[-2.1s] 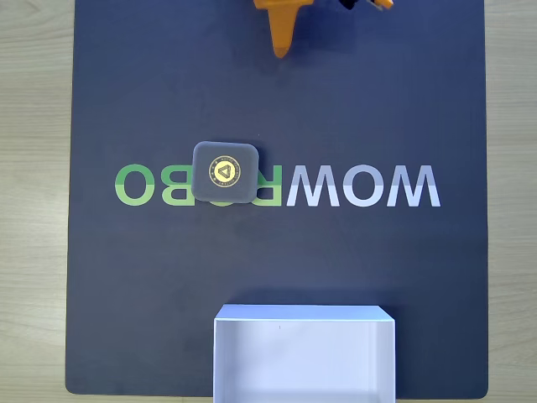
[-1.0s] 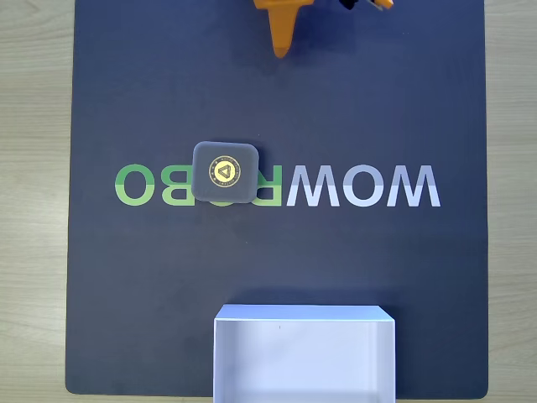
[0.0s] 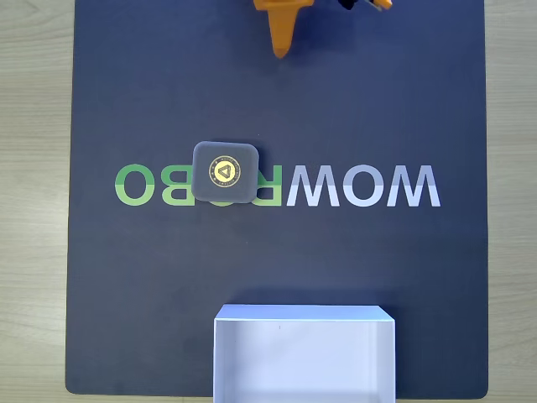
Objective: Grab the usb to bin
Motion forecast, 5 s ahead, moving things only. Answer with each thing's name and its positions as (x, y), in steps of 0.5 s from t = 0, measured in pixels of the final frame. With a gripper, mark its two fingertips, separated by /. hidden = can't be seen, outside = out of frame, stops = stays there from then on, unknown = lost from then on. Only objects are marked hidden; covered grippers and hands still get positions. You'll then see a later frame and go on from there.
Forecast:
dark grey square case with gold logo: (225, 172) (225, 172) (225, 172) (225, 172) (225, 172) (225, 172) (225, 172) (224, 173) (222, 174) (221, 183) (248, 189)
gripper: (276, 63)/(277, 63) (260, 84)/(261, 84) (164, 76)/(165, 76) (194, 137)/(218, 130) (214, 140)/(278, 117) (216, 159)/(278, 138) (232, 159)/(290, 136) (235, 155)/(292, 132) (233, 159)/(271, 144) (228, 173)/(268, 158) (241, 188)/(299, 171)

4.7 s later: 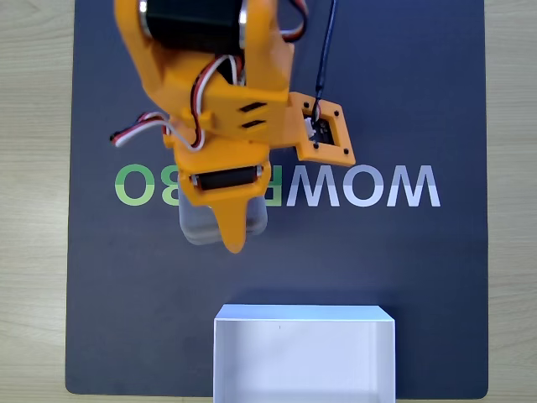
dark grey square case with gold logo: (222, 200) (265, 181) (259, 315) (288, 357) (313, 391) (308, 376) (299, 361) (295, 362) stops
gripper: (230, 189)/(275, 171) (260, 178)/(328, 160) (262, 280)/(331, 263) (278, 397)/(333, 379) (318, 388)/(368, 367) (306, 350)/(353, 332) (308, 351)/(355, 332) (299, 349)/(365, 324) (297, 324)/(389, 279) (289, 342)/(397, 286) (264, 374)/(288, 368)

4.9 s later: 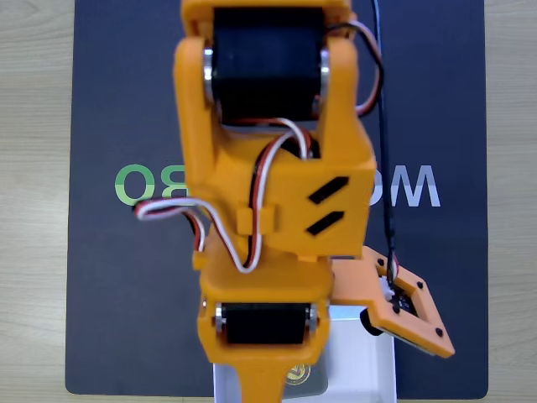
gripper: (269, 378)/(322, 364) (244, 190)/(245, 190) (259, 77)/(260, 77) (264, 62)/(265, 62) stops

